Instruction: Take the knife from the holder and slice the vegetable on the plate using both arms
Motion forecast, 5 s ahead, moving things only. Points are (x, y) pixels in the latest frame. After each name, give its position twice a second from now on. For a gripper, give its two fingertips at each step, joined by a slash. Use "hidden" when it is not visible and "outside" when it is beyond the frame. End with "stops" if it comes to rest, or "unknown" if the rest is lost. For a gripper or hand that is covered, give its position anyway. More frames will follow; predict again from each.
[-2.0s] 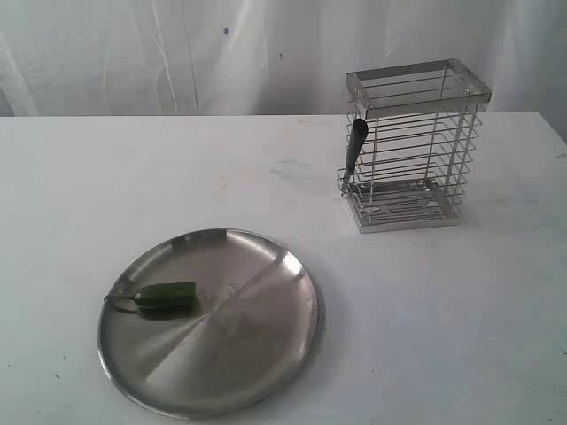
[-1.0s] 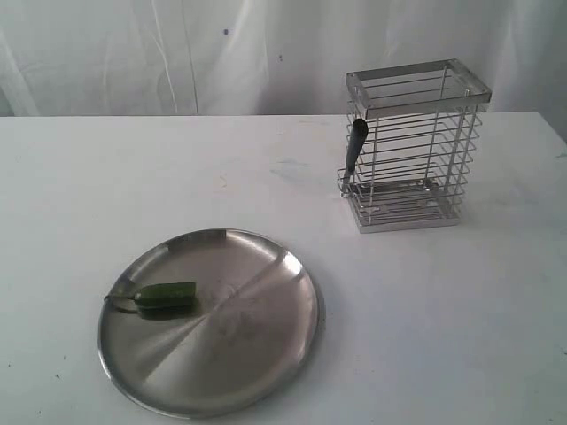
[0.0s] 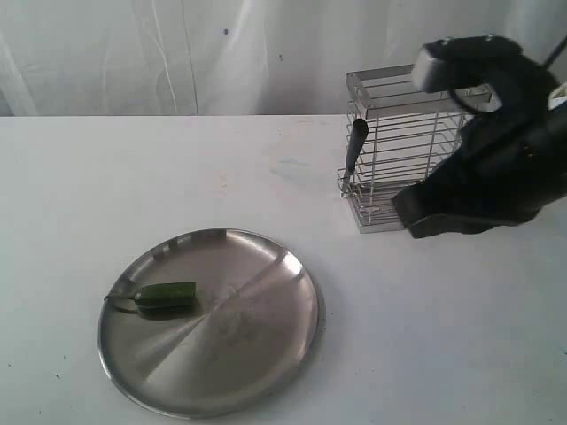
black knife: (353, 154) (353, 154) (353, 154) (353, 154) (353, 154) (353, 154) (352, 154) (360, 150) (370, 128) (360, 124) (310, 200)
robot's right gripper: (410, 230)/(410, 230) (340, 254)/(340, 254) (311, 142)/(318, 140) (346, 112)/(390, 108) (336, 157)/(376, 152) (335, 156)/(374, 150) (338, 150)/(361, 147) (352, 147)/(369, 144) (372, 111)/(391, 109) (372, 60)/(394, 61) (318, 155)/(337, 165)

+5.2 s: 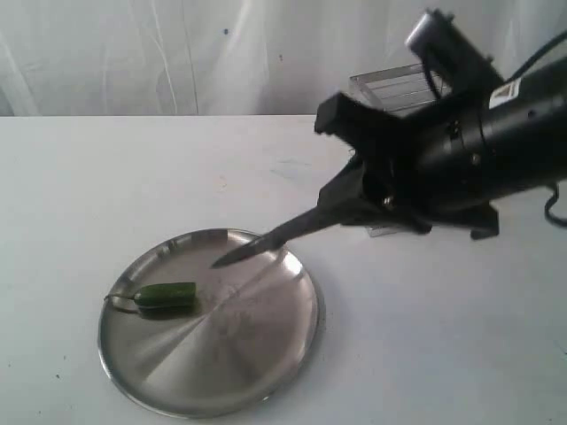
black knife: (290, 230) (250, 294) (248, 283) (257, 257) (268, 236) (283, 218) (296, 202) (297, 201) (294, 208) (291, 217) (291, 228)
robot's left gripper: outside outside outside outside (120, 342)/(121, 340) (207, 326)/(210, 325) (135, 197)/(139, 198) (73, 208)/(75, 206) outside (26, 164)/(27, 161) (46, 95)/(48, 96)
robot's right gripper: (319, 204)/(337, 215) (290, 270)/(306, 281) (292, 261)/(308, 272) (293, 258)/(309, 266) (292, 228)/(307, 233) (308, 199)/(324, 205) (312, 194)/(327, 200) (313, 193)/(328, 198) (311, 202)/(327, 206) (307, 211)/(323, 214) (306, 221)/(322, 224)

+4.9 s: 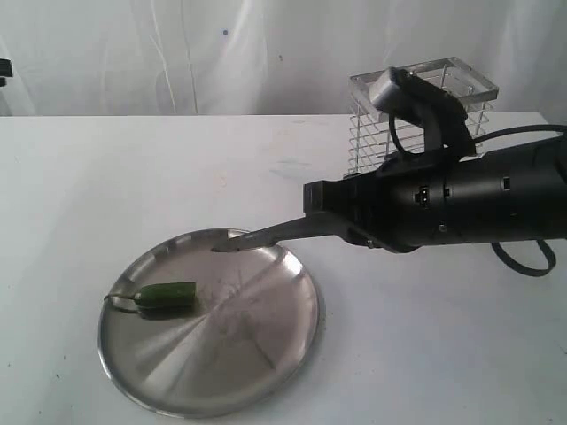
black knife: (288, 231) (299, 219) (309, 180) (245, 195) hidden (225, 228) (226, 226) (228, 224) (231, 221) (230, 239) (220, 262)
robot's left gripper: (7, 78)/(9, 78) (119, 156)/(122, 156) (180, 281)/(182, 279) (221, 301)/(223, 299) (234, 253)/(237, 251) (225, 251)/(227, 249) (224, 250)/(227, 249) (234, 254)/(236, 253) (230, 272)/(232, 272) (164, 244)/(167, 244) (118, 224)/(121, 223)
robot's right gripper: (305, 221)/(321, 223) (312, 211)/(328, 214) (320, 180)/(336, 183) (251, 191)/(270, 191) (221, 228)/(241, 227) (216, 245)/(236, 244) (232, 285)/(251, 282) (227, 300)/(246, 297) (228, 295)/(247, 292) (246, 349)/(264, 351) (196, 315)/(215, 318)

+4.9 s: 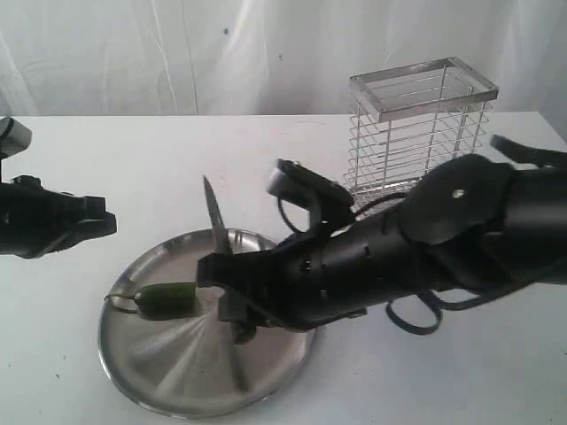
black knife: (224, 259) (206, 276) (245, 288) (270, 235) (275, 221) (274, 221) (272, 216) (269, 209) stops
green cucumber piece: (163, 296) (163, 296) (163, 296) (163, 296) (163, 297) (164, 298) (168, 300) (193, 287) (176, 293) (131, 314) (106, 327)
round steel plate: (208, 322) (208, 322) (208, 322) (208, 322) (209, 324) (210, 325) (212, 326) (247, 324) (237, 324) (195, 330) (178, 331)
robot's left gripper: (112, 223)/(114, 222) (138, 238)/(140, 237) (132, 281)/(134, 281) (143, 270)/(146, 300) (157, 272)/(165, 305) (163, 279)/(171, 310) (166, 299)/(171, 322) (201, 290)/(208, 310) (171, 273)/(177, 301) (123, 302)/(124, 331) (98, 318)/(97, 349)
robot's right gripper: (220, 316)/(238, 319) (198, 329)/(219, 328) (235, 343)/(256, 341) (279, 273)/(300, 272) (297, 262)/(317, 260) (278, 272)/(297, 271) (274, 264)/(293, 264) (270, 256)/(289, 256) (270, 254)/(289, 255) (270, 256)/(289, 256) (266, 258)/(285, 259)

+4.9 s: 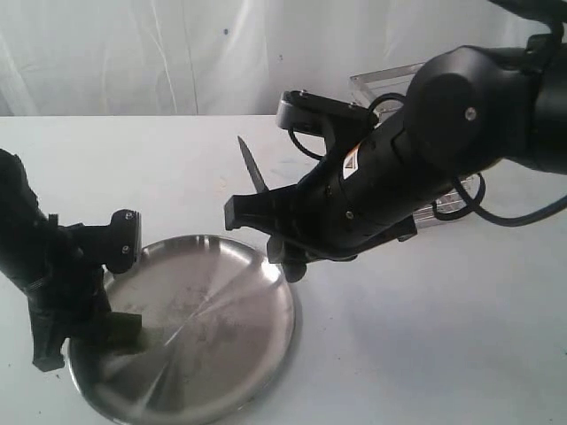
black knife: (268, 208) (266, 208) (279, 198) (285, 201) (287, 204) (289, 207) (222, 279) (183, 352) (180, 356) hidden hidden
green cucumber piece: (109, 327) (87, 327) (141, 293) (147, 303) (146, 317) (146, 328) (146, 330) stops
round steel plate: (181, 331) (158, 329) (153, 328) stops
robot's left gripper: (101, 314)/(102, 344) (67, 323)/(72, 351) (144, 281)/(160, 297) (137, 306)/(150, 324) (135, 307)/(152, 330) (145, 288)/(163, 312) (112, 169)/(115, 170) (129, 224)/(131, 224) (135, 220)/(138, 220) (149, 245)/(151, 245) (164, 216)/(166, 215)
robot's right gripper: (268, 257)/(287, 258) (265, 258)/(284, 259) (277, 245)/(296, 246) (285, 250)/(304, 251) (287, 253)/(306, 254) (288, 256)/(307, 256) (220, 336)/(241, 335) outside outside outside (182, 412)/(204, 407)

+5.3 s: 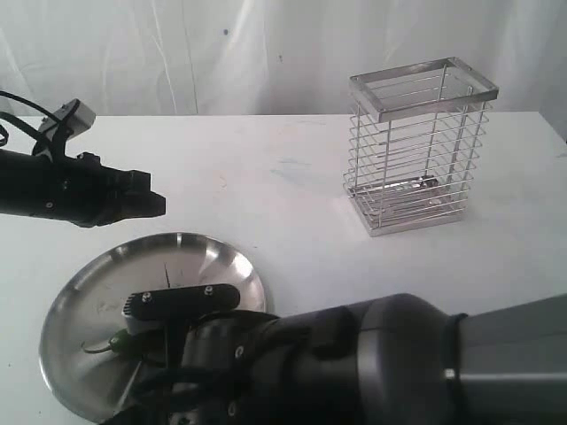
black knife: (175, 341) (169, 349) (167, 349) (167, 349) hidden hidden (163, 361) (167, 365) (176, 368) stops
green cucumber piece: (144, 336) (144, 337) (144, 337) (143, 338) (141, 339) (140, 341) (139, 343) (141, 350) (147, 355) stops
robot's left gripper: (164, 206)/(166, 205) (167, 206)/(169, 205) (168, 249)/(170, 248) (174, 265)/(176, 264) (181, 290)/(183, 289) (179, 308)/(181, 306) (178, 315)/(180, 314) (179, 315)/(181, 313) (185, 276)/(186, 275) (192, 279)/(194, 278) (184, 304)/(186, 303)
robot's right gripper: outside/(196, 423) outside outside outside outside outside outside outside outside stops

